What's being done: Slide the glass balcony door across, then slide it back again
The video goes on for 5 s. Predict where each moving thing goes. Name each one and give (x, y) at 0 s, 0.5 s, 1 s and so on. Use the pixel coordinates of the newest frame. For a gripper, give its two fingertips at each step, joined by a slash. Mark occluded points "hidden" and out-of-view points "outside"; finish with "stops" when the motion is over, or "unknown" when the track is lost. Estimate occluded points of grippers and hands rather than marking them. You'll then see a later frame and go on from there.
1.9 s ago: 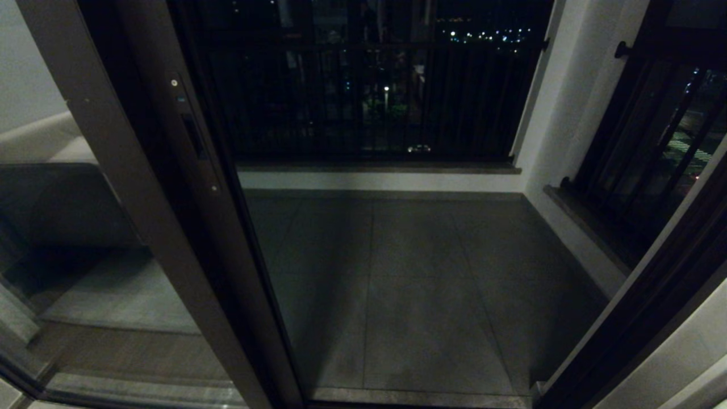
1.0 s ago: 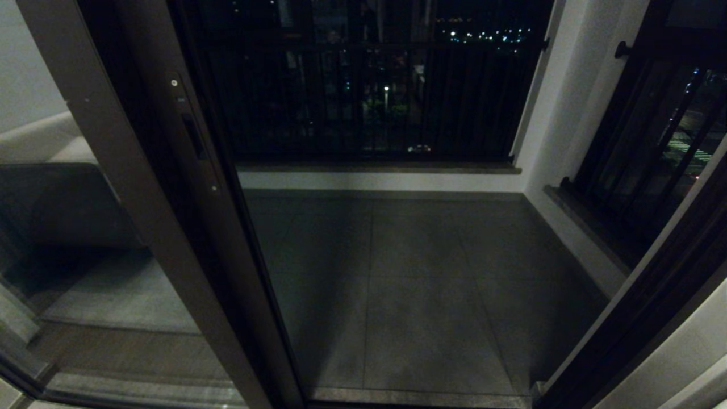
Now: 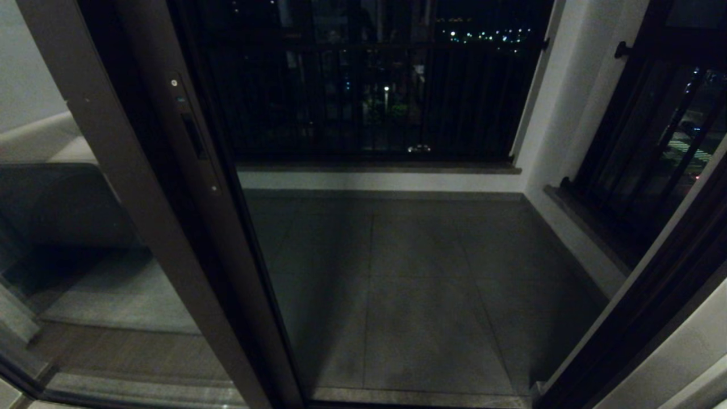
robot's left gripper: outside outside (23, 192)/(26, 192) (176, 148)/(177, 147) (201, 143)/(231, 135) (210, 142)/(250, 137) (175, 126)/(222, 119) (188, 126)/(235, 119) (199, 122)/(245, 116) (206, 128)/(251, 122) (219, 117)/(265, 112)

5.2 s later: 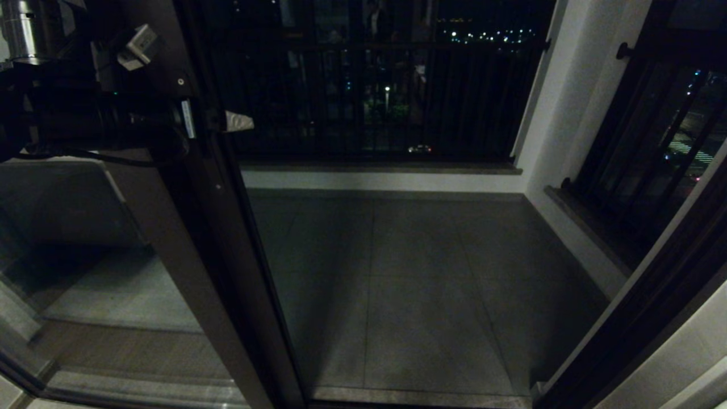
dark-framed sliding glass door: (174, 204) (178, 203) (189, 201) (201, 200) (211, 198) (218, 197) (230, 196) (242, 194) (250, 192) (262, 190) (274, 188)
robot's left gripper: (224, 117)/(269, 112) (234, 116)/(279, 111) (247, 116)/(291, 112) (259, 117)/(304, 114) (275, 117)/(322, 115) (293, 120)/(343, 120) (305, 119)/(355, 119) (316, 117)/(367, 117) (345, 118)/(374, 119) (363, 115)/(379, 115) (392, 117)/(395, 117)

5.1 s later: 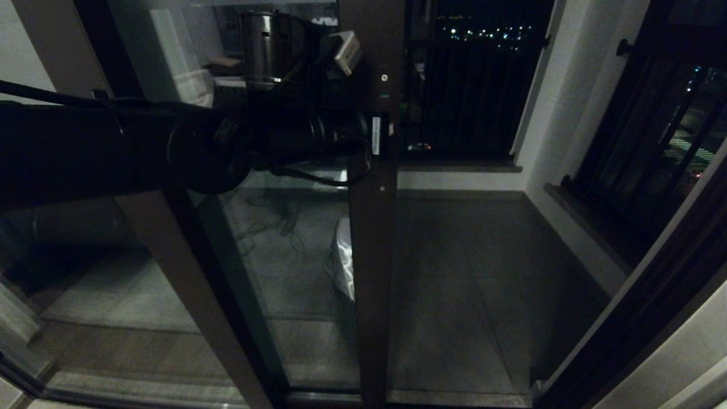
robot's left gripper: (398, 118)/(400, 118) (429, 120)/(431, 121) (394, 114)/(396, 114) (175, 92)/(178, 92) outside outside outside outside outside outside outside

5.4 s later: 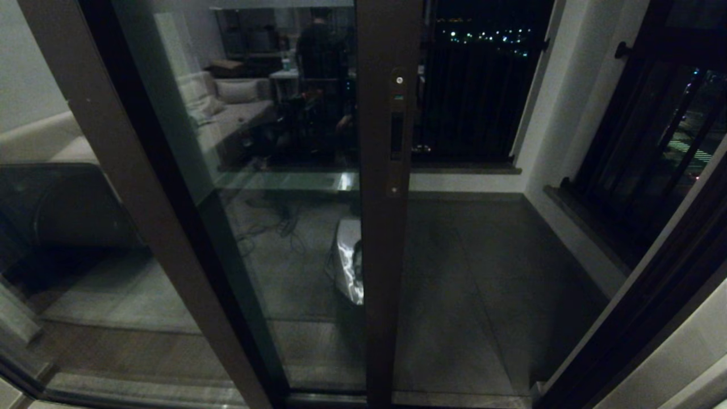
robot's right gripper: outside outside outside (601, 111)/(602, 112) (513, 63)/(515, 63) (427, 116)/(430, 116) (392, 141)/(395, 140) (412, 129)/(415, 129) (417, 118)/(419, 118) (408, 122)/(410, 122) (411, 123)/(413, 123)

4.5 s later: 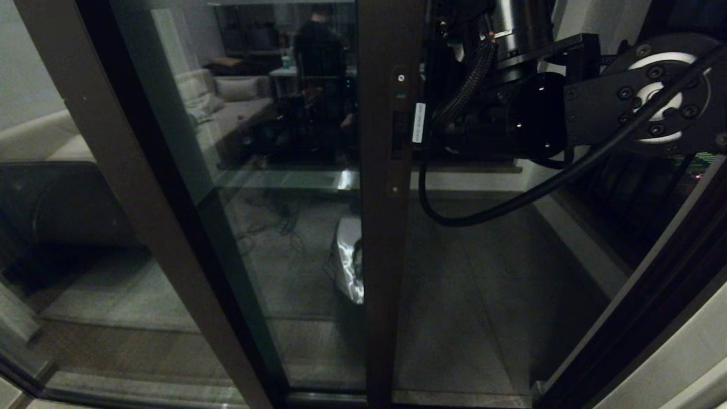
dark-framed sliding glass door: (283, 186) (283, 186) (284, 186) (285, 185) (289, 185) (295, 184) (300, 184) (303, 183) (308, 183) (315, 182) (324, 181)
robot's right gripper: (408, 121)/(410, 122) (410, 123)/(412, 123) (422, 121)/(424, 122) (433, 120)/(435, 121) (442, 120)/(444, 120) (450, 121)/(452, 121) (462, 123)/(464, 123) (472, 124)/(474, 124) (484, 124)/(486, 124) (495, 124)/(497, 124) (509, 121)/(511, 121)

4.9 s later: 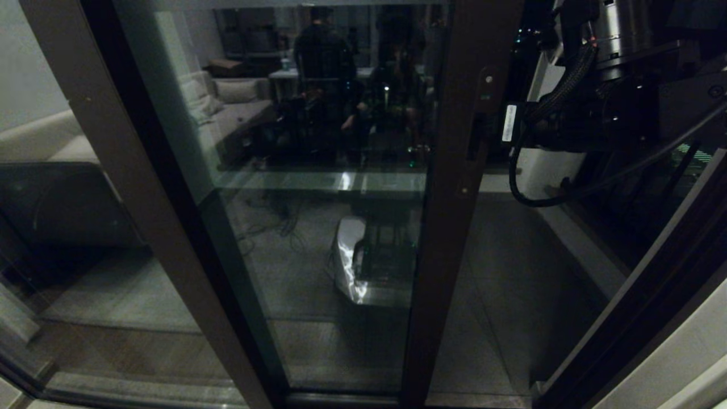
dark-framed sliding glass door: (324, 181) (327, 180) (331, 180) (337, 180) (343, 179) (353, 178) (360, 178) (362, 178) stops
robot's right gripper: (508, 121)/(510, 121) (516, 119)/(519, 119) (528, 119)/(530, 119) (539, 120)/(541, 120) (554, 120)/(556, 120) (570, 120)/(572, 120) (579, 118)/(582, 118) (587, 118)/(589, 118) (585, 132)/(588, 132) (592, 136)/(595, 135) (600, 135)/(603, 135)

